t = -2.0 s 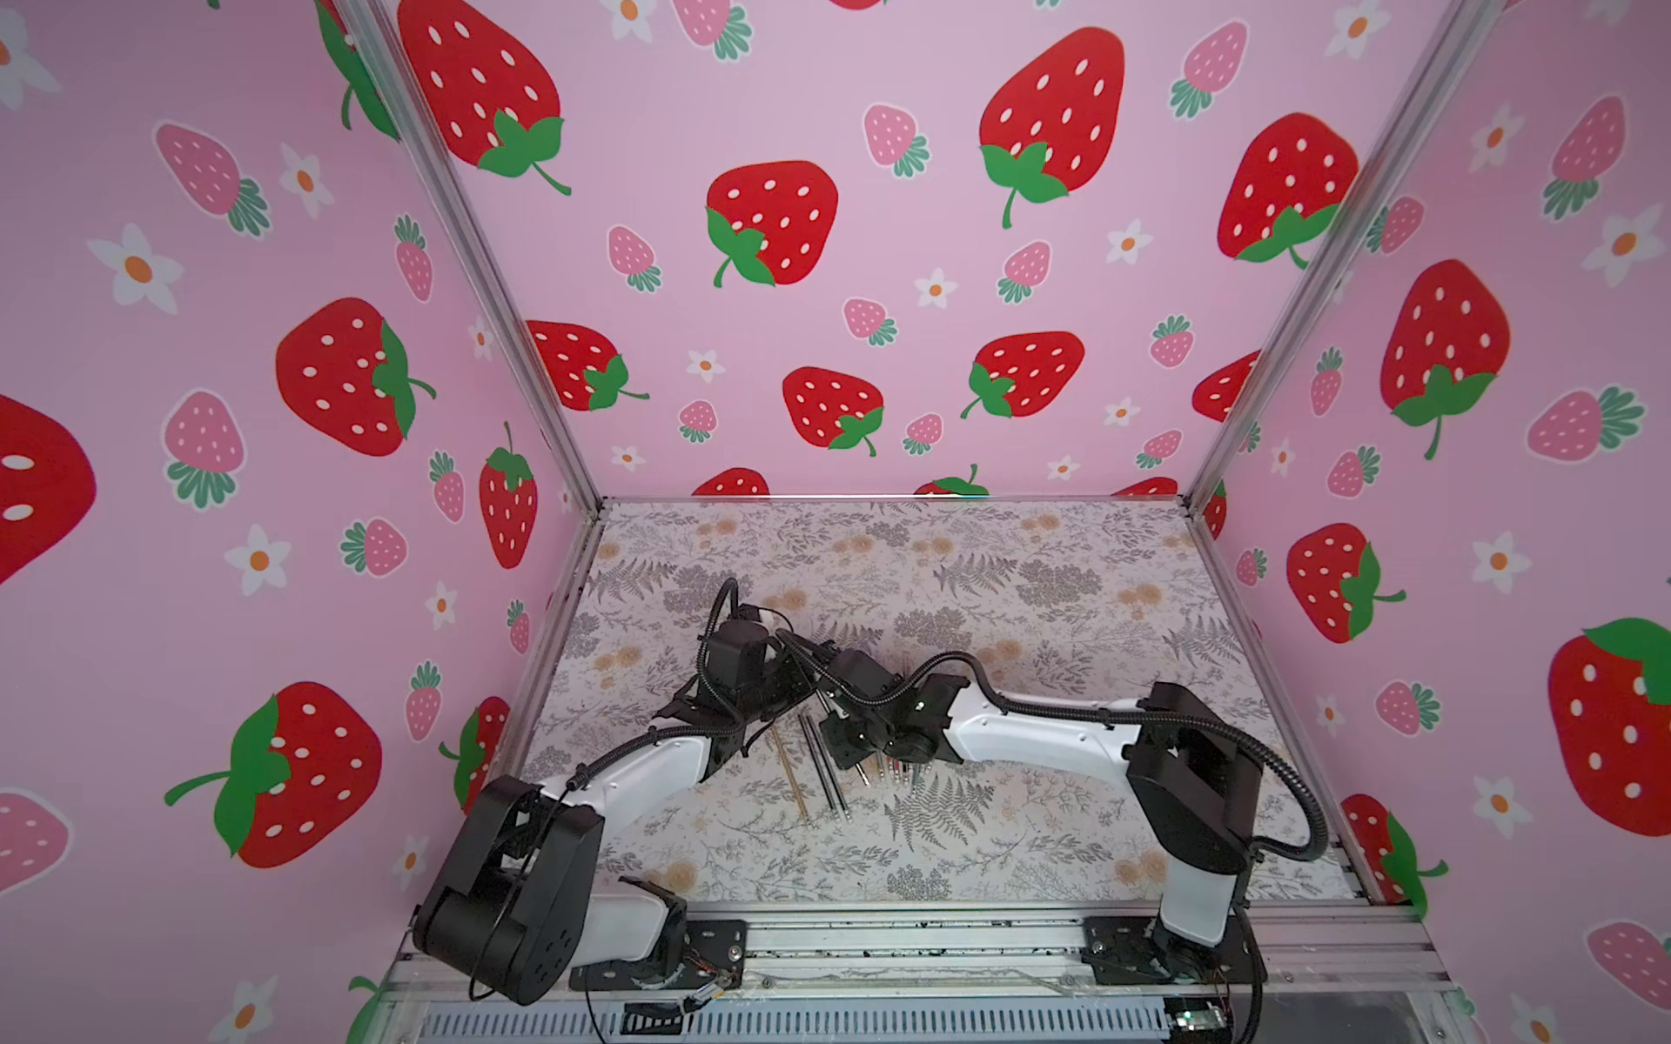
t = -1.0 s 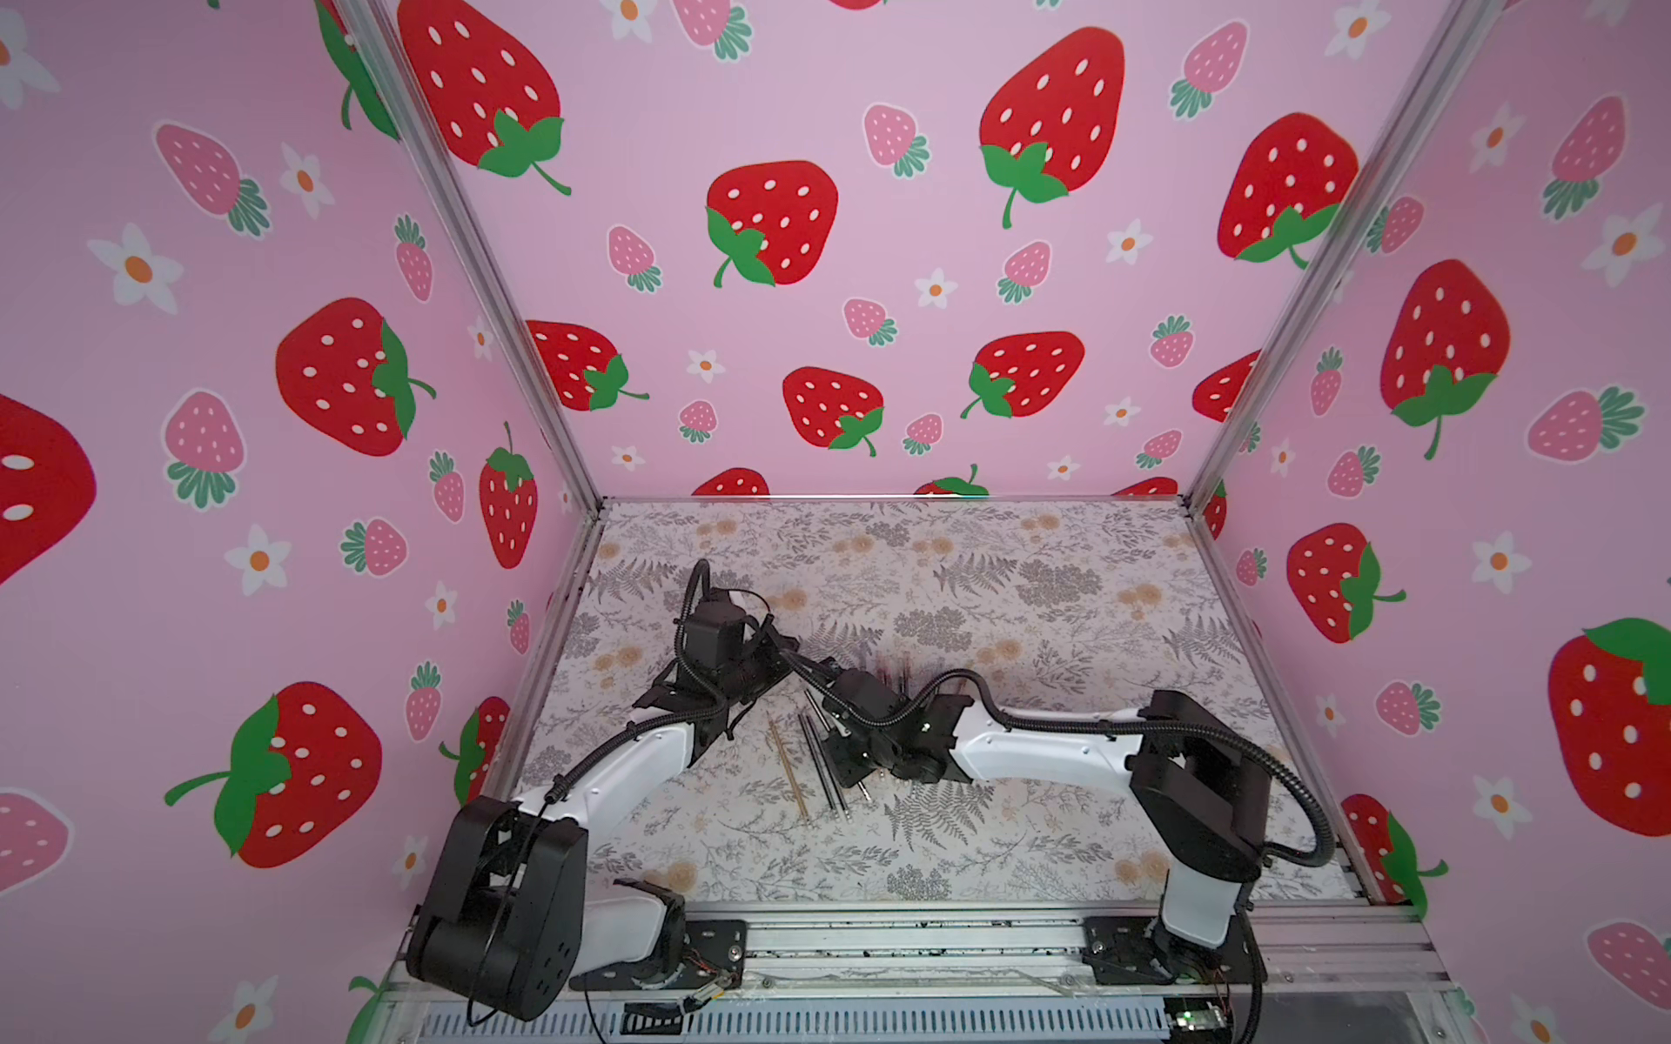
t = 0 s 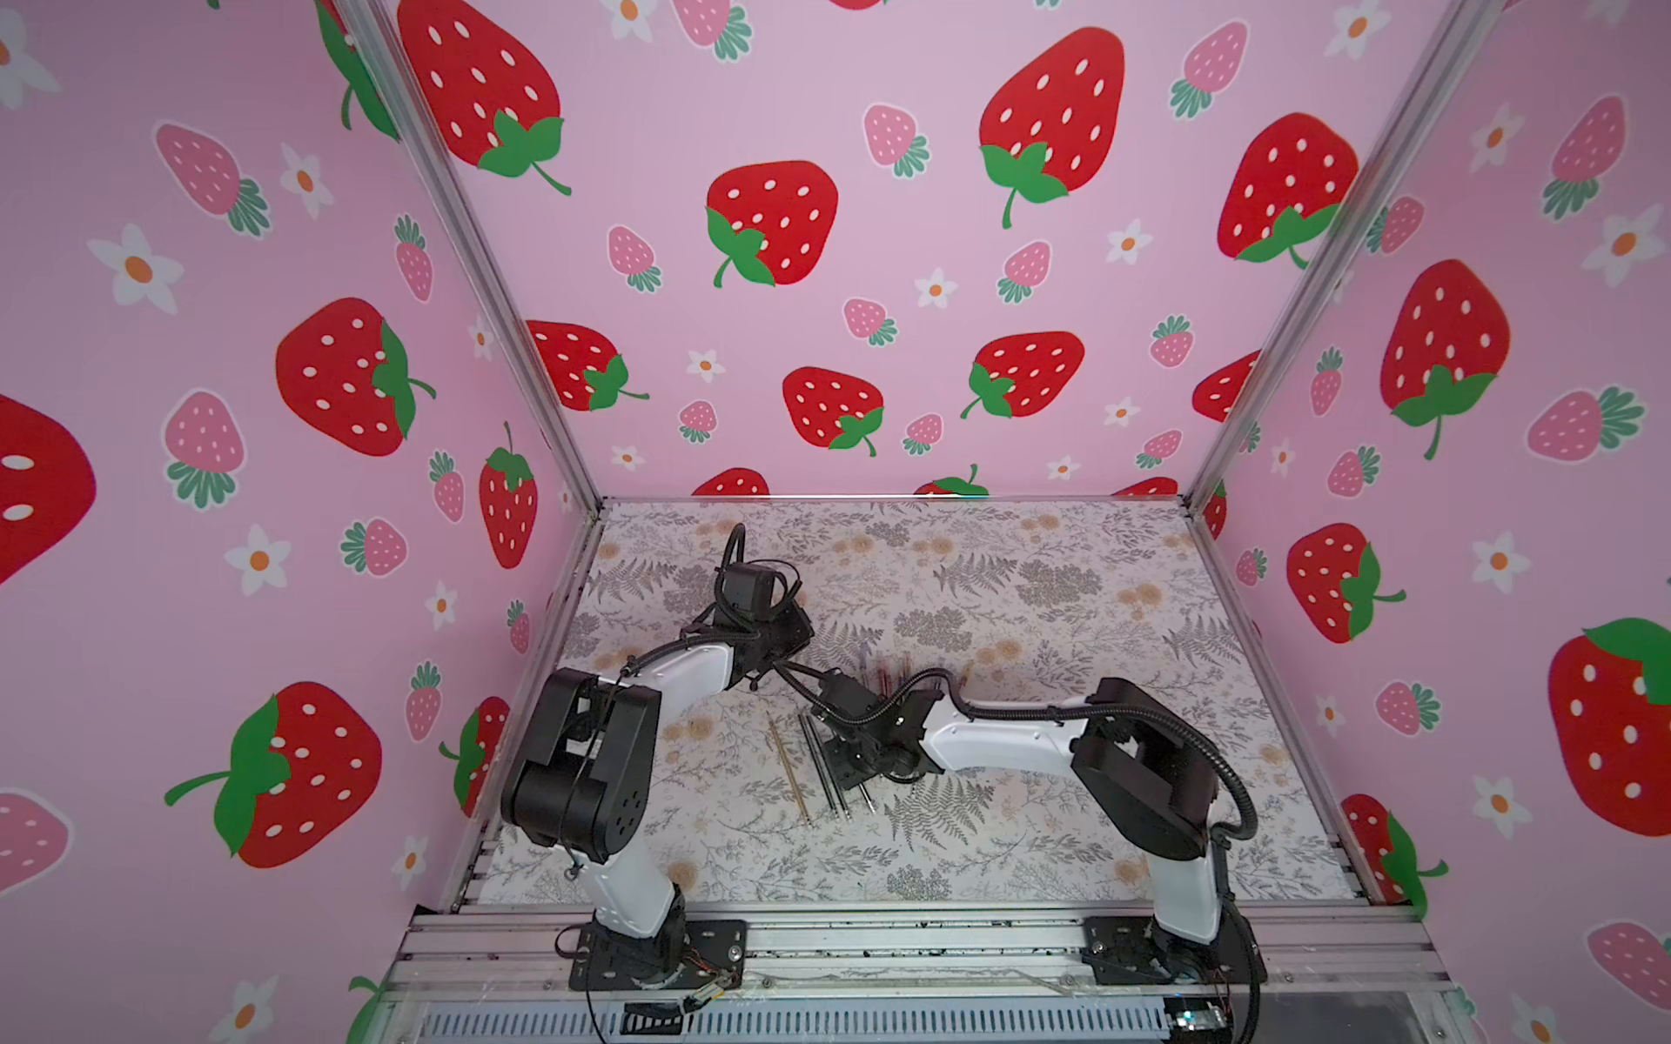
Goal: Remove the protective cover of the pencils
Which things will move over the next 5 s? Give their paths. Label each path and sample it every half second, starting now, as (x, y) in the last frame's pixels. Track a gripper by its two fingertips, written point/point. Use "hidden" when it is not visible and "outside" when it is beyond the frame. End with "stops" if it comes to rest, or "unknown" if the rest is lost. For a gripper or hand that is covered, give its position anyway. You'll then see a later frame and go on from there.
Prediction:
robot's left gripper: (807, 626)/(810, 623) (809, 634)/(813, 632) (806, 643)/(811, 641) (805, 644)/(810, 642) (802, 648)/(807, 646) (800, 649)/(809, 646) (798, 648)/(812, 643) (802, 622)/(817, 617) (824, 614)/(838, 609) (840, 617)/(854, 611) (847, 616)/(859, 611)
robot's right gripper: (841, 760)/(845, 758) (841, 757)/(846, 755) (836, 758)/(849, 753) (833, 756)/(853, 747) (851, 724)/(871, 717) (866, 732)/(885, 726) (865, 730)/(879, 725) (869, 731)/(877, 729) (875, 725)/(879, 724) stops

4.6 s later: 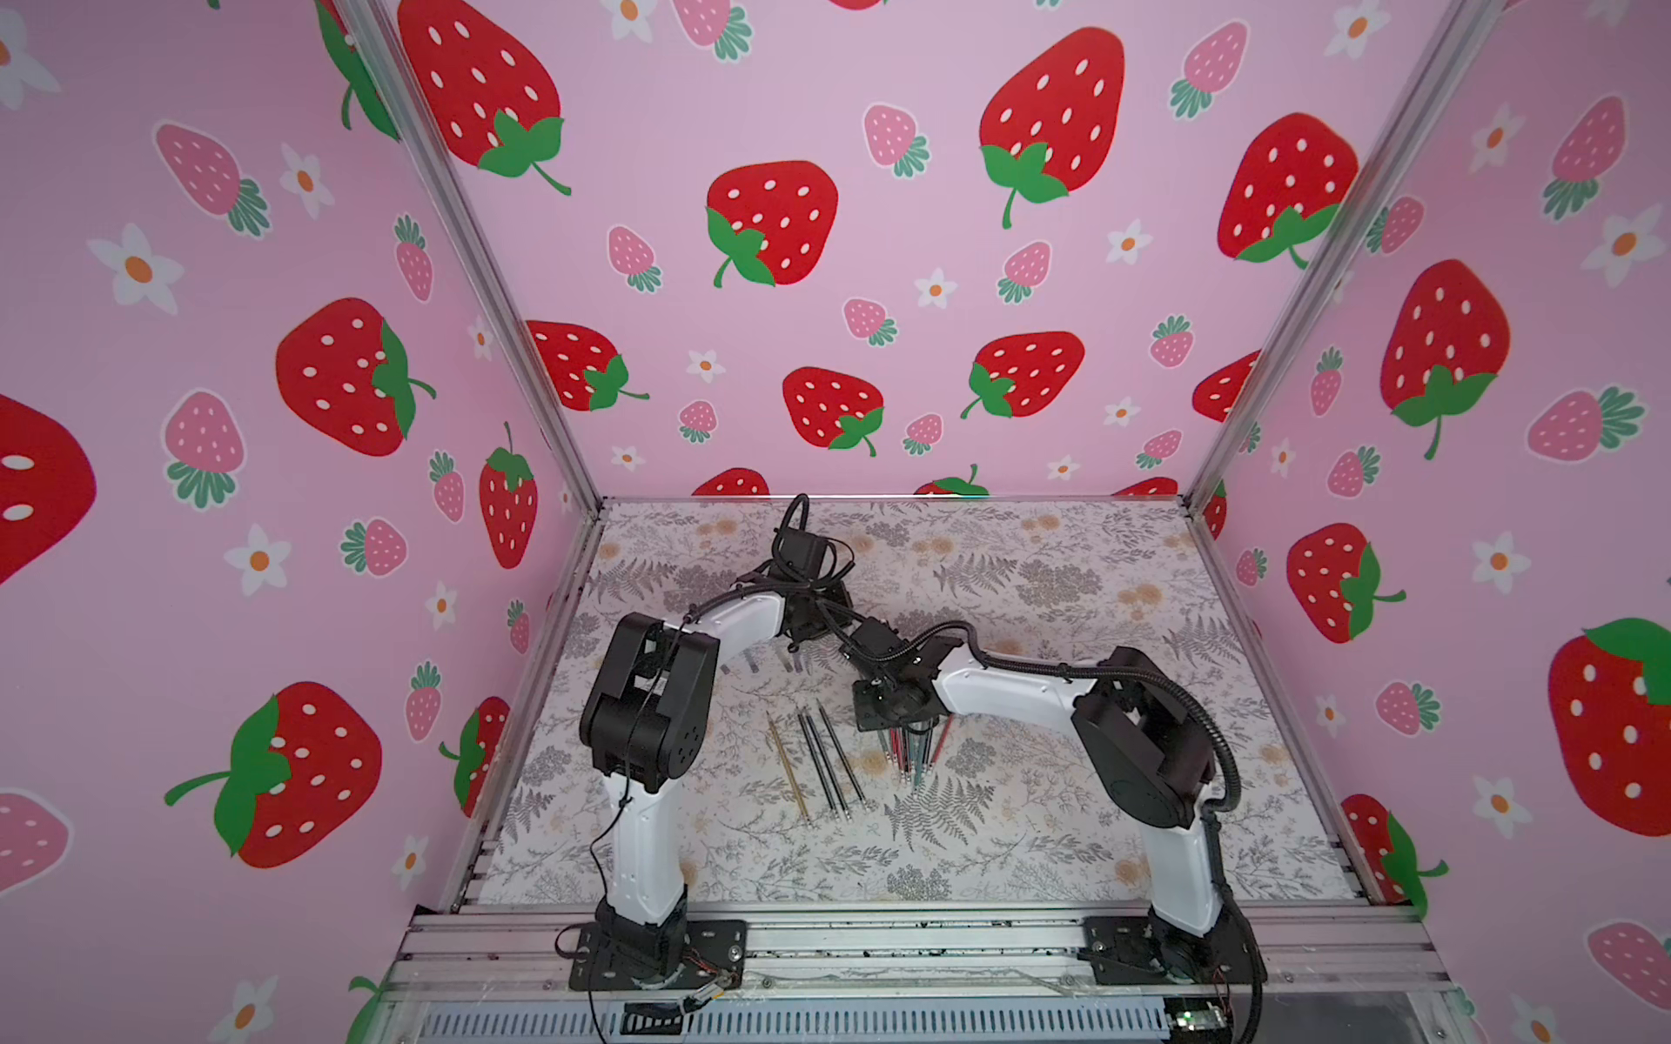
robot's left gripper: (842, 614)/(855, 608) (849, 615)/(860, 611) (851, 624)/(857, 621) (855, 622)/(858, 621) (857, 618)/(858, 618) (857, 616)/(857, 616) (856, 617)/(856, 617) (855, 625)/(855, 625) (853, 630)/(853, 630) (837, 622)/(837, 622) (811, 616)/(811, 616)
robot's right gripper: (875, 712)/(876, 712) (870, 714)/(878, 713) (872, 714)/(877, 714) (869, 711)/(872, 711) (868, 702)/(870, 702) (868, 695)/(870, 695) (869, 693)/(870, 693) (865, 687)/(869, 686) stops

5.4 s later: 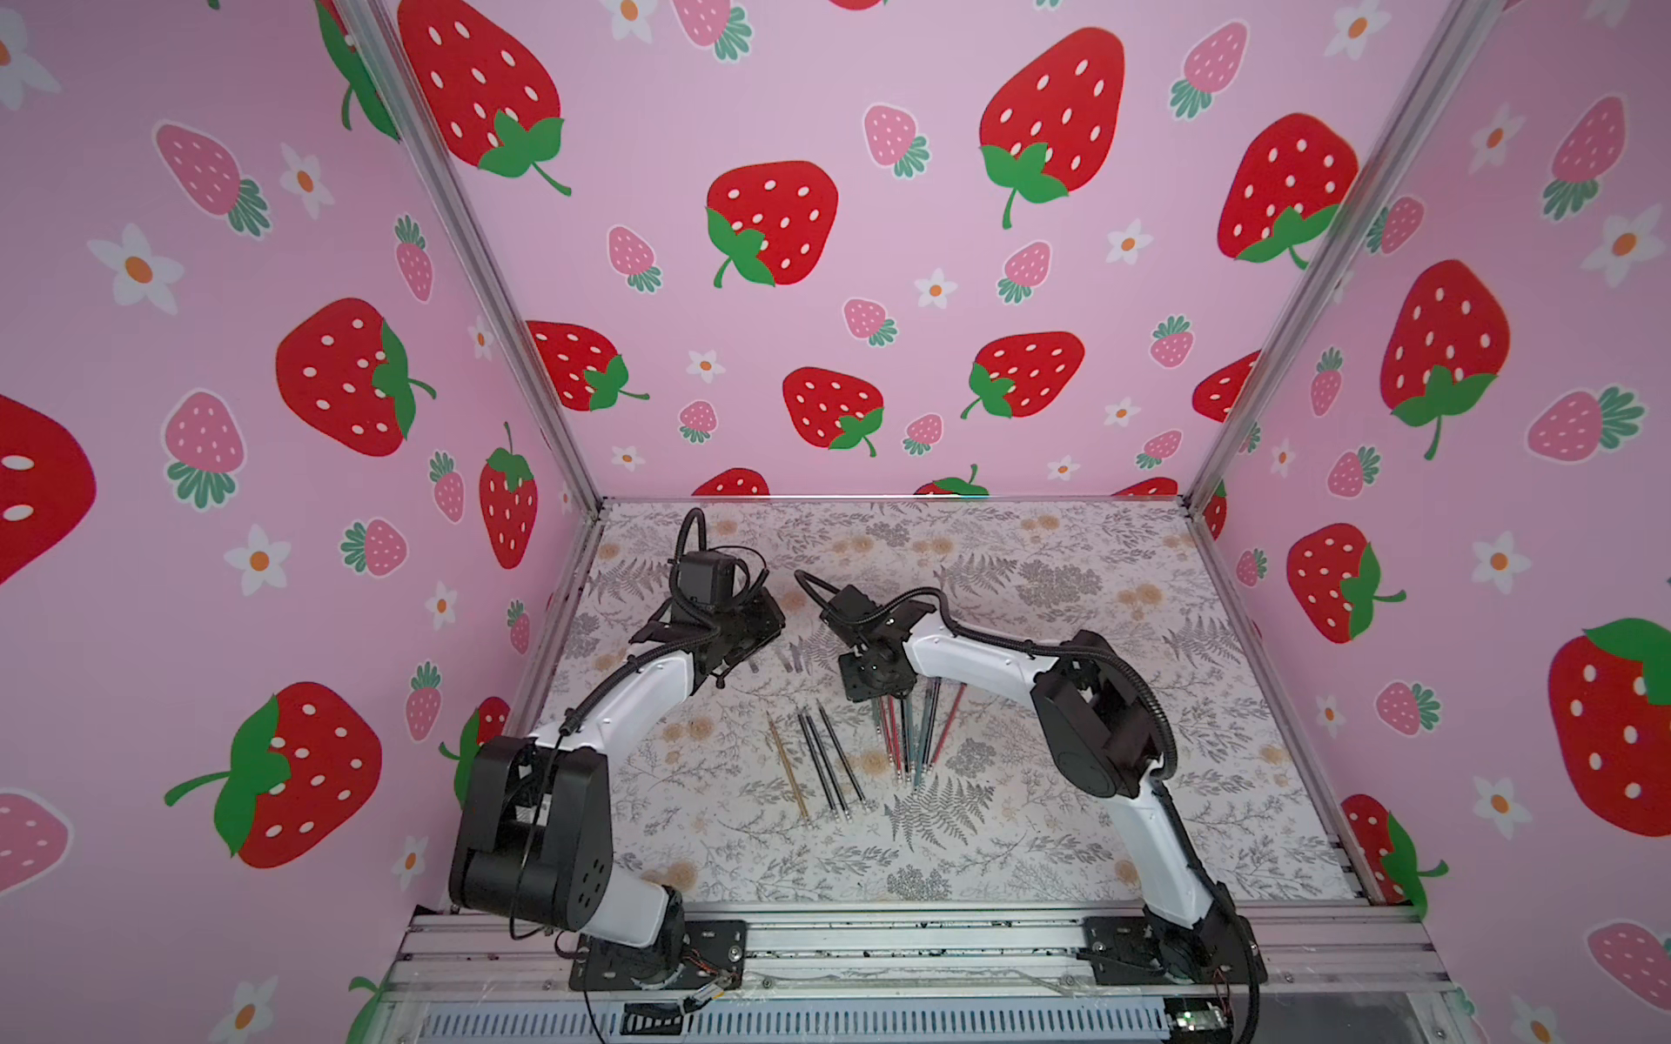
robot's left gripper: (781, 613)/(783, 612) (742, 618)/(745, 615) stops

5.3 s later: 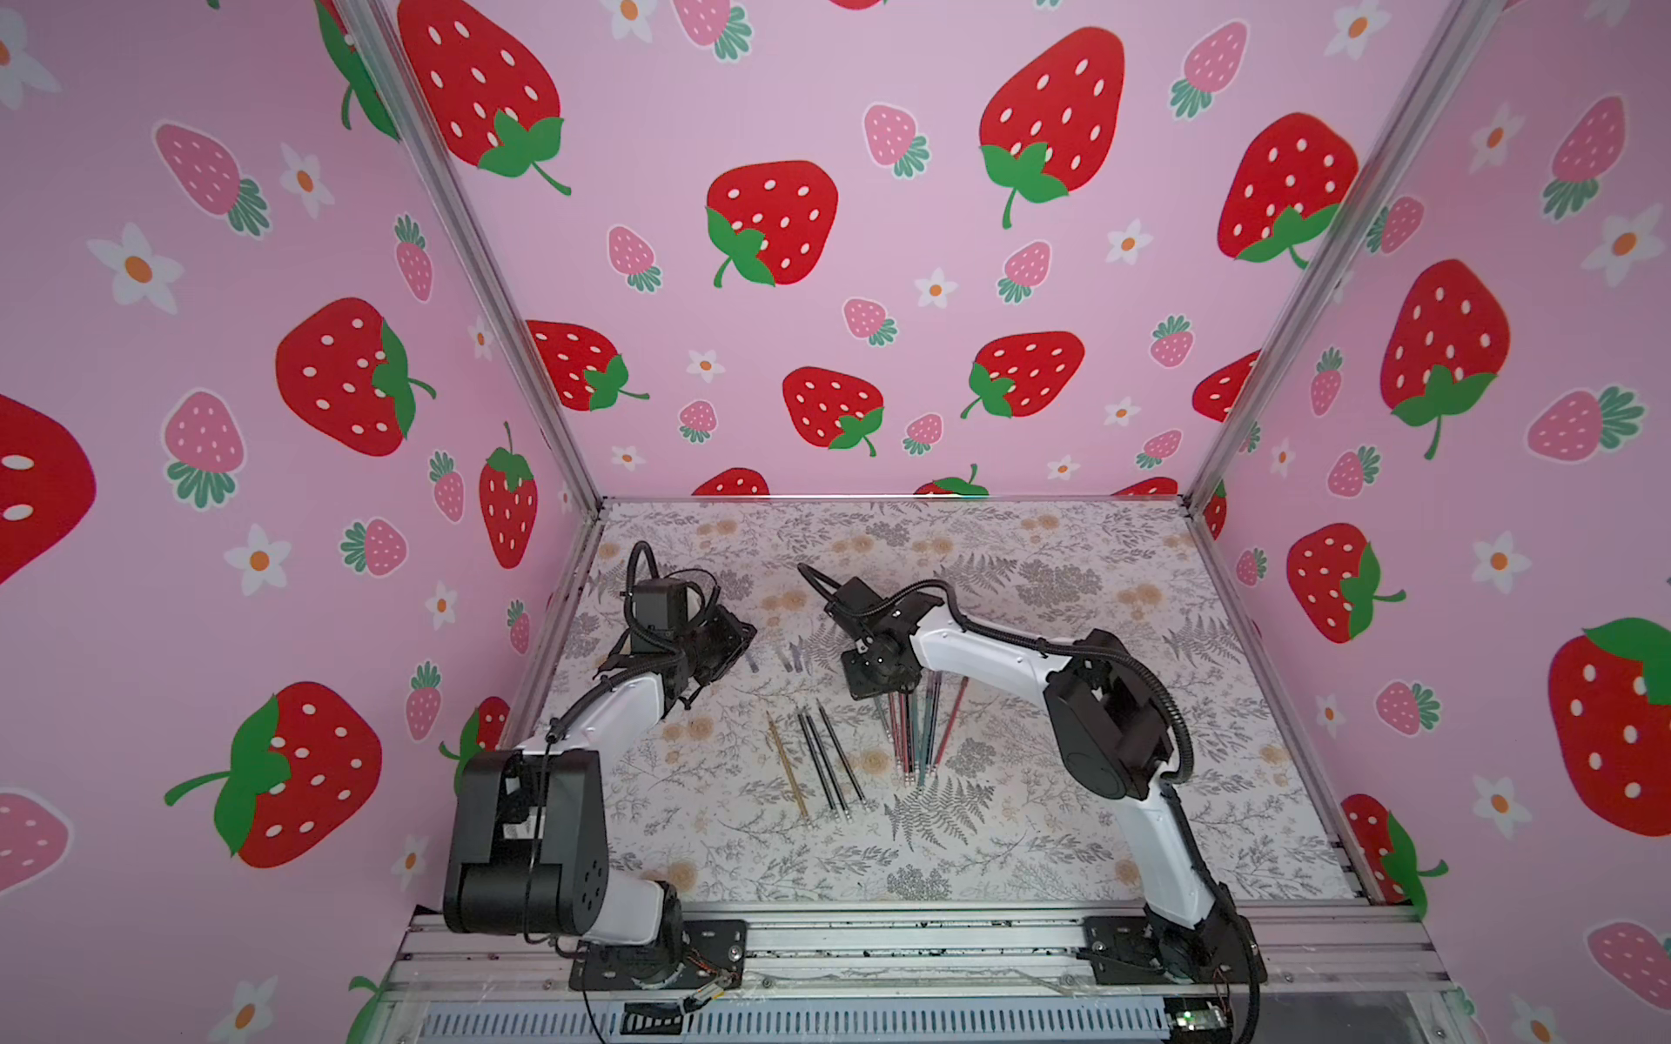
olive pencil: (882, 713) (877, 728) (864, 739) stops
robot's left gripper: (751, 631)/(755, 626) (809, 607)/(816, 601) (821, 608)/(831, 601) (830, 619)/(843, 611) (838, 621)/(852, 614) (839, 619)/(850, 615) (845, 617)/(854, 614) (833, 629)/(838, 627) (808, 644)/(814, 642) stops
robot's right gripper: (868, 682)/(871, 682) (871, 720)/(874, 719) (861, 734)/(864, 734) (858, 738)/(862, 737) (853, 731)/(871, 727) (870, 720)/(888, 717) (873, 721)/(891, 718) (881, 718)/(900, 715) stops

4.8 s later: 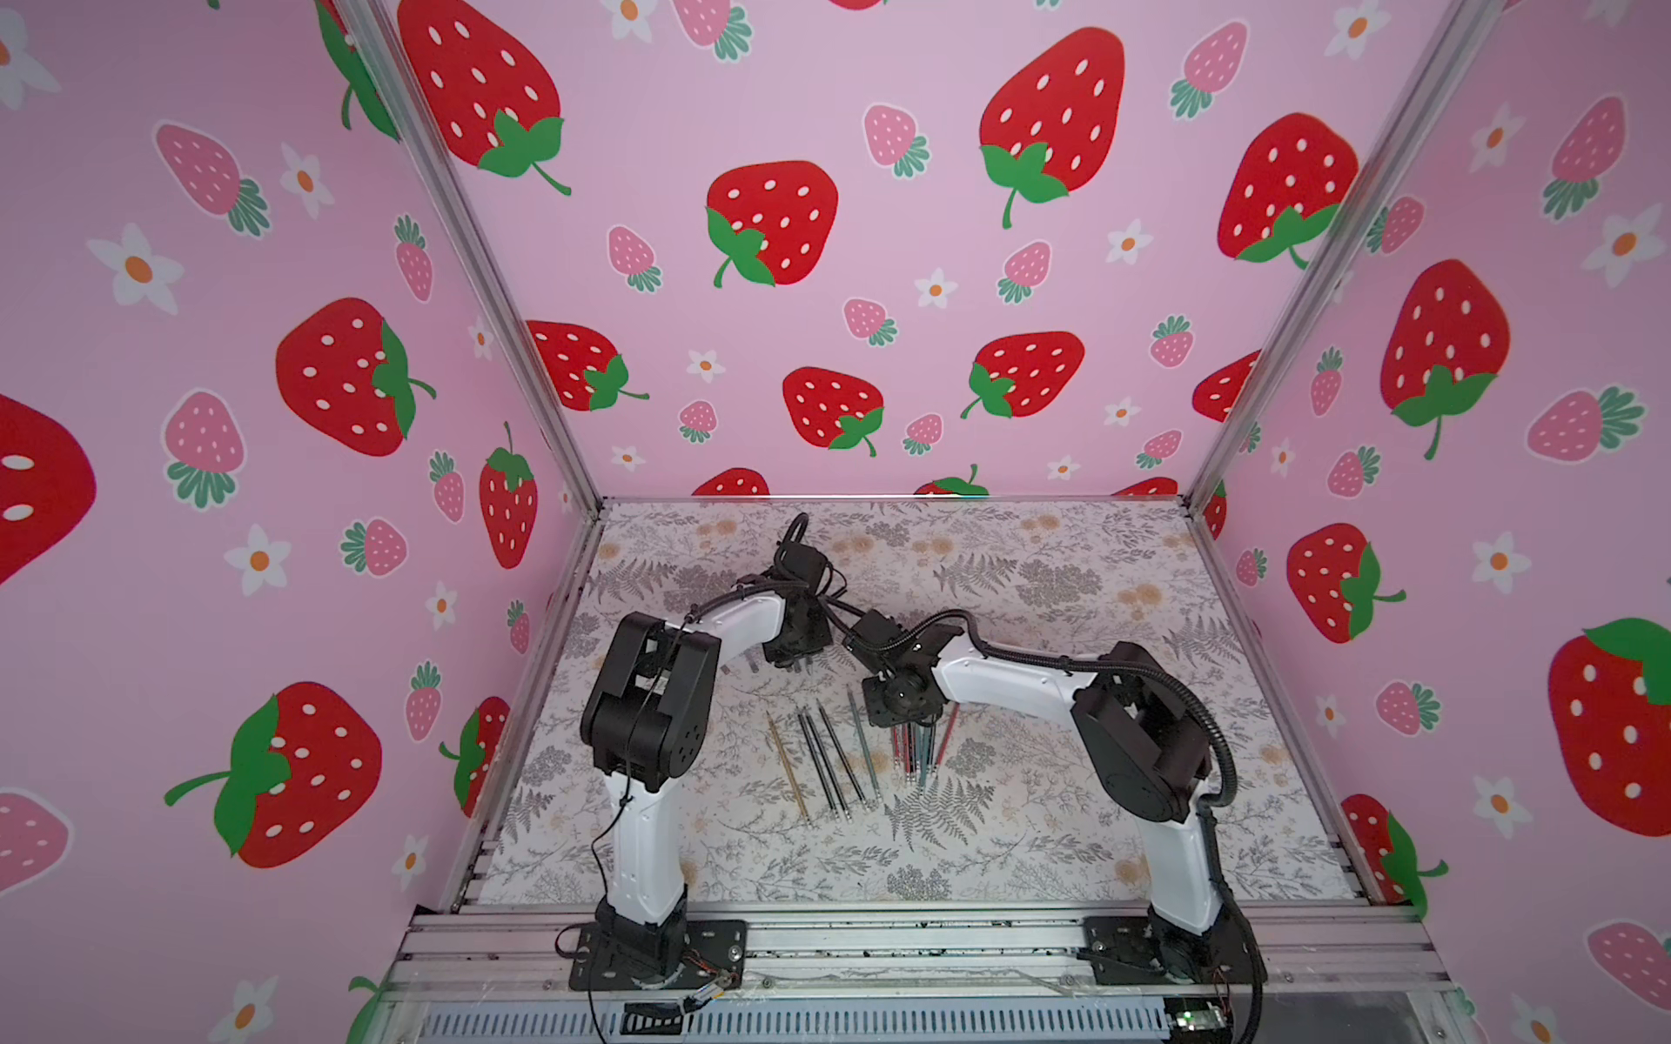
red pencil: (901, 726) (901, 726) (899, 722) (895, 718) (894, 718) (891, 718) (882, 718) (876, 715) stops
robot's left gripper: (804, 643)/(815, 639) (803, 633)/(818, 628) (797, 630)/(816, 623) (784, 628)/(804, 621) (761, 636)/(787, 623) (782, 633)/(804, 621) (813, 638)/(834, 626) (828, 637)/(849, 626) (834, 642)/(852, 632) (843, 644)/(857, 637) (849, 639)/(854, 637)
robot's right gripper: (884, 710)/(898, 707) (885, 712)/(898, 709) (885, 712)/(892, 711) (885, 713)/(889, 712) (884, 713)/(886, 712) (885, 711)/(888, 710) (877, 706)/(880, 705) (867, 704)/(870, 703) stops

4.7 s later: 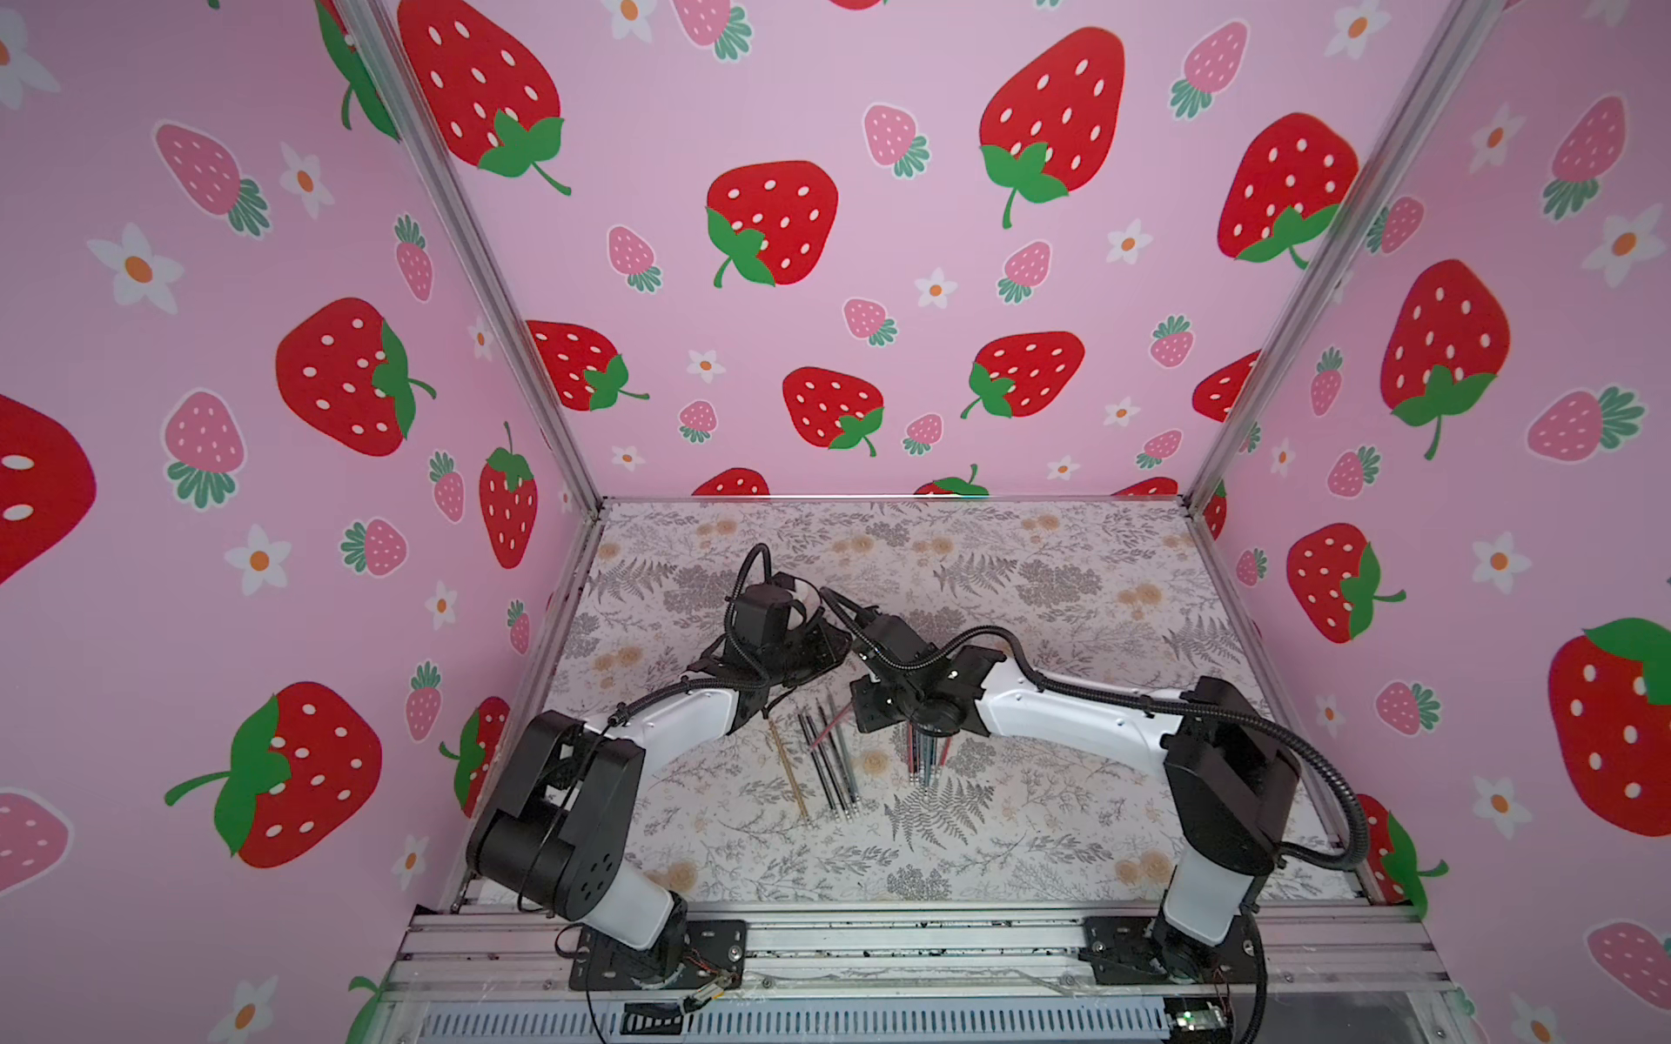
red pencil: (869, 710) (867, 710) (846, 705) (827, 731) (820, 744) (828, 746) (837, 743) (854, 735) stops
robot's left gripper: (848, 640)/(854, 636) (845, 634)/(852, 631) (787, 636)/(796, 631) (746, 661)/(755, 656) (741, 665)/(750, 659) (739, 665)/(748, 659) (741, 665)/(750, 659) (753, 664)/(766, 655) (793, 670)/(813, 659) (817, 674)/(836, 665) (829, 666)/(833, 663)
robot's right gripper: (859, 701)/(861, 700) (859, 700)/(871, 697) (848, 700)/(880, 701) (828, 717)/(857, 722) (826, 713)/(851, 717) (836, 709)/(847, 711) (839, 708)/(844, 708) (850, 707)/(854, 707) (854, 693)/(858, 692) (841, 700)/(844, 699) (831, 705)/(834, 704)

